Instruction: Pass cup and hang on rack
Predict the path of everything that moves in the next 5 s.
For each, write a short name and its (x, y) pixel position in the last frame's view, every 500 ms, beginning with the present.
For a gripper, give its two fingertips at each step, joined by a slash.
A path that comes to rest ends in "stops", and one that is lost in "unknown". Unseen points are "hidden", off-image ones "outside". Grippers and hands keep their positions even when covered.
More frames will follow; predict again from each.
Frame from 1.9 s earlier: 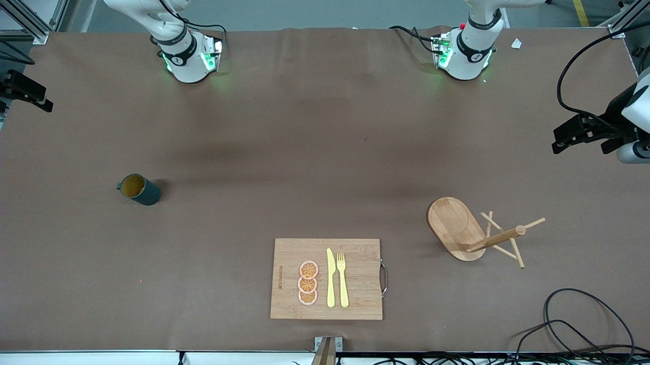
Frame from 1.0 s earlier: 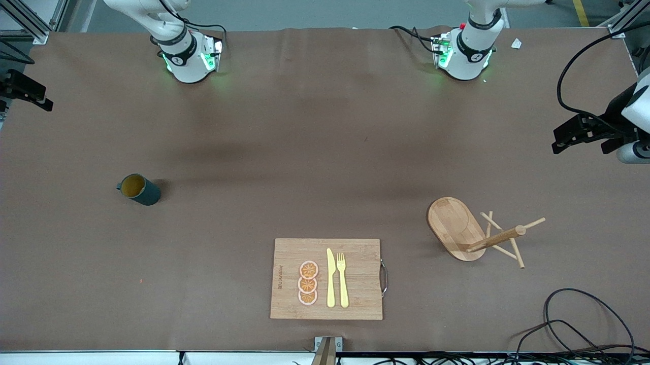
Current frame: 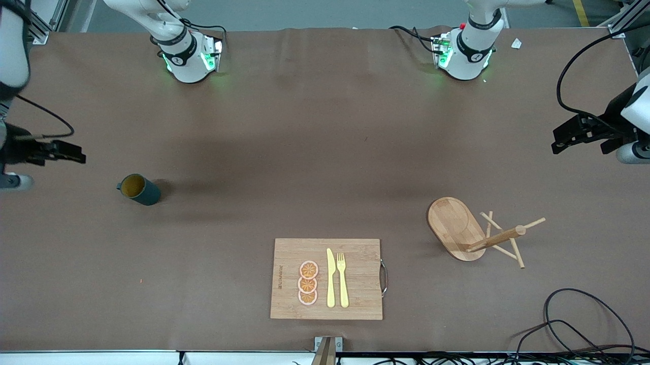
dark teal mug: (140, 190) (140, 190) (140, 190) (140, 190) (148, 188) (174, 183) (238, 166) (291, 157) (312, 158) (323, 162) (325, 162)
robot's left gripper: (555, 151)/(601, 150) (555, 151)/(601, 151) (555, 151)/(601, 151) (555, 151)/(601, 151) (555, 151)/(601, 151) (555, 151)/(601, 151) (555, 151)/(601, 151) (555, 151)/(601, 151) (549, 154)/(594, 154) (544, 155)/(588, 155) (542, 156)/(585, 153)
robot's right gripper: (45, 163)/(83, 160) (72, 197)/(104, 185) (99, 198)/(126, 184) (117, 195)/(133, 186) (130, 193)/(132, 193) (161, 188)/(162, 188) (234, 165)/(235, 165) (279, 154)/(281, 154) (300, 156)/(301, 156) (312, 157)/(313, 157) (312, 159)/(318, 160)

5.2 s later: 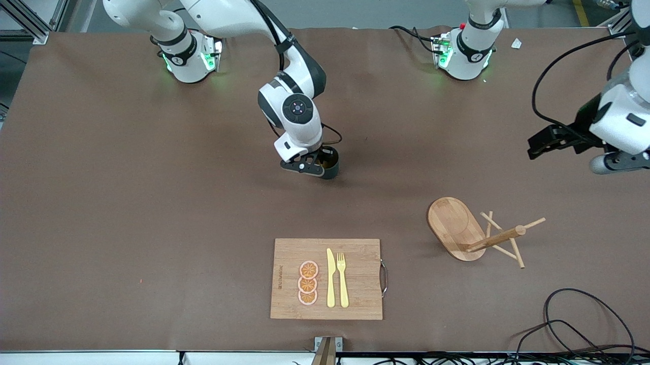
robot's left gripper: (530, 156)/(572, 150) (474, 141)/(515, 133) (419, 125)/(457, 111) (368, 128)/(399, 108) (340, 131)/(365, 108) (317, 139)/(339, 118) (309, 147)/(328, 128) (306, 155)/(325, 139) (307, 161)/(326, 146) (308, 166)/(327, 151) (311, 165)/(324, 156)
robot's right gripper: (306, 158)/(321, 161) (278, 154)/(307, 157) (194, 167)/(226, 169) (89, 174)/(125, 175) (37, 163)/(76, 167) (38, 166)/(77, 169) (43, 162)/(82, 165) (41, 160)/(79, 163) (29, 146)/(69, 149) (22, 120)/(63, 123) (20, 116)/(61, 118)

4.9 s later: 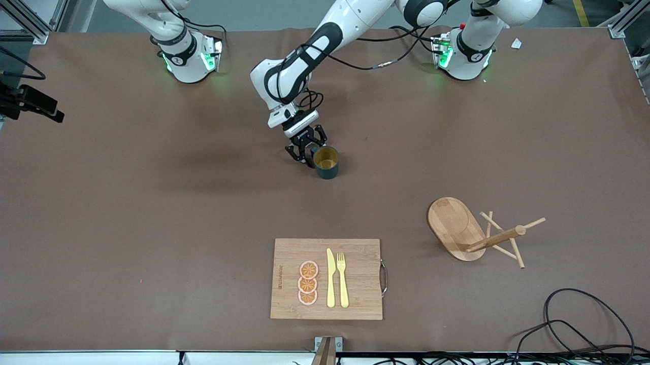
dark teal mug: (325, 162) (323, 165) (322, 168) (321, 170) (328, 173) (337, 177) (365, 180) (413, 185) (448, 191) (468, 197) (482, 201)
robot's left gripper: (311, 166)/(325, 155) (314, 163)/(318, 160) (310, 166)/(314, 163) (302, 165)/(306, 160) (305, 163)/(309, 158) (314, 163)/(318, 157) (343, 164)/(346, 157) (404, 170)/(407, 164) (453, 174)/(454, 168) (470, 181)/(471, 177) (483, 184)/(483, 179)

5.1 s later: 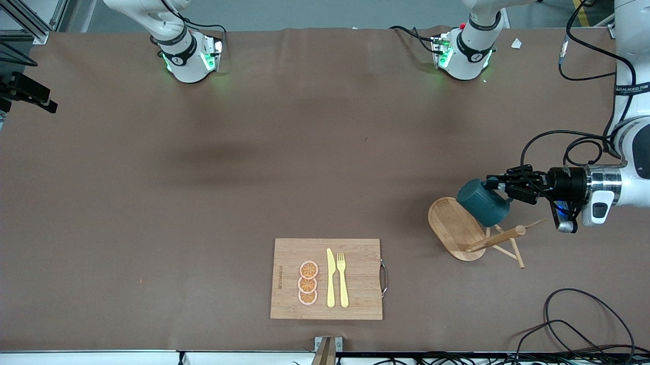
dark teal mug: (483, 202) (494, 207) (484, 217) stops
robot's left gripper: (486, 185)/(486, 180) (498, 189)/(497, 185) (498, 193)/(497, 188) (506, 200)/(502, 188) (539, 195)/(535, 175) (546, 178)/(555, 161) (545, 164)/(568, 152) (541, 144)/(582, 142) (533, 144)/(575, 146) (534, 141)/(577, 143) (537, 134)/(582, 134)

